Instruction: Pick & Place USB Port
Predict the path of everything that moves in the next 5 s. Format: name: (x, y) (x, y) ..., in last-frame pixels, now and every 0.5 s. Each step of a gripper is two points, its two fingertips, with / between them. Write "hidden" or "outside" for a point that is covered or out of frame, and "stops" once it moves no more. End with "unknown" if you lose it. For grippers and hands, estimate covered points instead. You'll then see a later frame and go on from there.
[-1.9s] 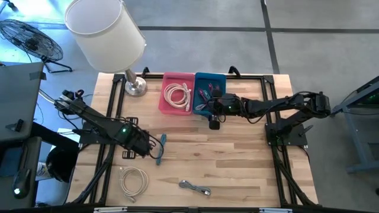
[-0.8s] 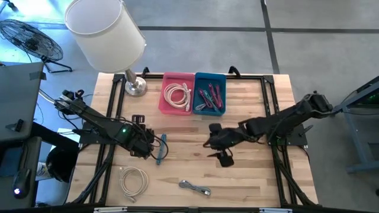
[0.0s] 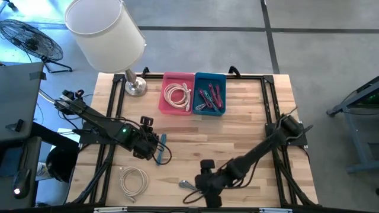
grey bundled USB cable: (195, 188) (195, 188) (195, 188) (194, 188) (194, 185) (198, 156) (205, 99) (208, 92) hidden hidden (205, 102)
robot's left gripper: (153, 132)/(152, 138) (152, 135)/(151, 141) (151, 137)/(150, 143) (152, 136)/(150, 142) (153, 136)/(151, 142) (155, 128)/(154, 134) (157, 117)/(157, 123) (158, 120)/(157, 125) (150, 132)/(149, 138) (135, 155)/(133, 161) (123, 155)/(122, 161)
robot's right gripper: (200, 192)/(199, 181) (201, 192)/(202, 182) (202, 196)/(204, 185) (203, 199)/(204, 188) (203, 185)/(203, 184) (207, 158)/(207, 158) (213, 107)/(213, 107) (215, 98)/(215, 97) (213, 99)/(217, 94) (212, 104)/(216, 98) (211, 110)/(214, 104)

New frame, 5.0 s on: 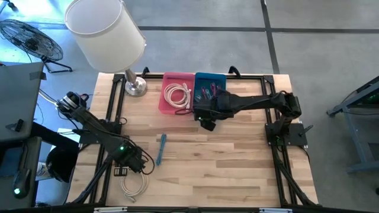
white coiled cable: (133, 182) (133, 182) (133, 182) (133, 182) (133, 181) (137, 167) (151, 129) (161, 105) (171, 95) (178, 90) (179, 89)
robot's left gripper: (123, 155)/(122, 161) (123, 153)/(122, 159) (124, 150)/(124, 161) (134, 164)/(133, 176) (135, 161)/(132, 172) (132, 153)/(132, 154) (148, 104)/(148, 106) (163, 86)/(163, 88) (171, 84)/(171, 85) (172, 78)/(174, 87) (165, 95)/(164, 105)
robot's right gripper: (211, 110)/(214, 104) (210, 115)/(212, 108) (209, 117)/(212, 111) (209, 118)/(212, 112) (208, 123)/(211, 116) (214, 131)/(215, 124) (221, 133)/(223, 126) stops

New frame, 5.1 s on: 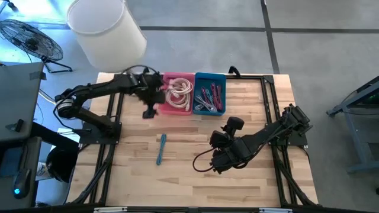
robot's left gripper: (161, 103)/(159, 113) (155, 131)/(148, 140) (162, 140)/(151, 144) (163, 149)/(152, 149) (167, 153)/(157, 151) (167, 148)/(166, 148) (169, 142)/(169, 143) (165, 149)/(164, 150) (157, 150)/(157, 150) (166, 147)/(166, 148) (167, 148)/(167, 149)
robot's right gripper: (220, 133)/(222, 127) (219, 133)/(222, 127) (220, 137)/(222, 130) (218, 140)/(220, 133) (216, 139)/(218, 133) (214, 140)/(217, 133) (215, 140)/(217, 133) (204, 141)/(205, 134) (191, 153)/(191, 145) (178, 152)/(177, 145) (177, 148)/(177, 141)

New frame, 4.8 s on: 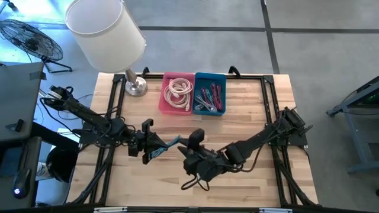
blue bundled USB cable: (164, 147) (165, 147) (166, 147) (173, 134) (192, 105) (204, 94) (208, 96) stops
robot's left gripper: (167, 148)/(167, 149) (167, 149)/(167, 149) (168, 148)/(168, 150) (160, 137)/(160, 144) (152, 129)/(152, 136) (153, 134)/(152, 140) (153, 134)/(152, 140) (152, 123)/(152, 127) (138, 104)/(138, 104) (124, 99)/(124, 99) (139, 116)/(139, 116)
robot's right gripper: (179, 146)/(179, 140) (172, 147)/(172, 140) (170, 145)/(170, 144) (177, 135)/(177, 134) (202, 97)/(202, 97) (205, 89)/(206, 88) (207, 98)/(209, 95) (216, 96)/(218, 92) (244, 78)/(244, 78) (264, 95)/(264, 95) (248, 116)/(248, 116)

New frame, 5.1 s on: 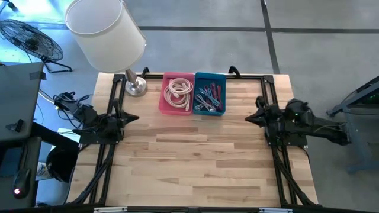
robot's left gripper: (139, 117)/(139, 117) (145, 122)/(145, 122) (146, 120)/(146, 120) (147, 126)/(147, 126) (147, 130)/(147, 130) (149, 125)/(149, 125) (150, 121)/(150, 121) (149, 113)/(149, 113) (150, 118)/(150, 118) stops
robot's right gripper: (245, 119)/(245, 119) (237, 124)/(237, 124) (236, 119)/(236, 119) (235, 118)/(235, 118) (235, 118)/(235, 118) (235, 118)/(235, 118) (236, 116)/(236, 116) (236, 114)/(236, 114) stops

